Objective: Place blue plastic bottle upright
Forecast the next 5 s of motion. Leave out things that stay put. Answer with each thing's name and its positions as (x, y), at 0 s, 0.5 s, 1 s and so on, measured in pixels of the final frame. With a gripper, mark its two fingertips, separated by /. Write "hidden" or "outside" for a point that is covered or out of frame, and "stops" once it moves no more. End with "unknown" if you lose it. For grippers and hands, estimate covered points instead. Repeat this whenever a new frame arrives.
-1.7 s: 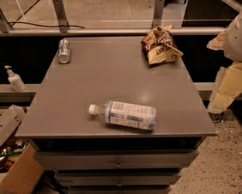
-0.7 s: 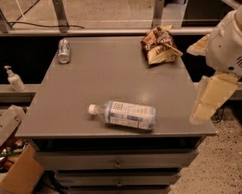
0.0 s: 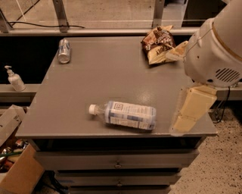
clear plastic bottle with blue label: (125, 115) (125, 115) (125, 115) (125, 115) (125, 115) (125, 115) (125, 114) (125, 110) (123, 100) (119, 89) (111, 77)
robot gripper: (176, 133)/(166, 55) (152, 132)/(150, 56) (130, 135)/(130, 63) (113, 142)/(113, 74) (109, 146)/(110, 83) (108, 144)/(111, 91) (110, 133)/(112, 98) (111, 123)/(113, 99) (107, 110)/(111, 89) (101, 95)/(107, 76) (93, 80)/(101, 62)

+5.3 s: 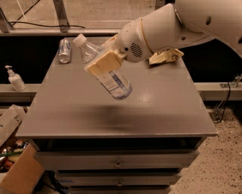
clear plastic bottle with blue label: (105, 69) (97, 65) (95, 64) (90, 65) (84, 66) (77, 67) (73, 70) (72, 74) (71, 78) (72, 79) (77, 84)
robot gripper: (87, 70)/(98, 52) (79, 65)/(92, 47) (76, 64)/(88, 46) (72, 64)/(85, 47) (67, 65)/(81, 48) (61, 67)/(76, 51) (57, 70)/(72, 55) (56, 73)/(71, 58) (54, 76)/(70, 61) (56, 78)/(72, 63) (62, 83)/(80, 69)

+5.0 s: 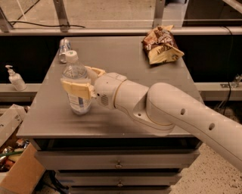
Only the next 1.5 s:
robot gripper: (62, 83)/(80, 69) (62, 82)/(81, 69) (64, 92)/(93, 72) (66, 106)/(109, 76)

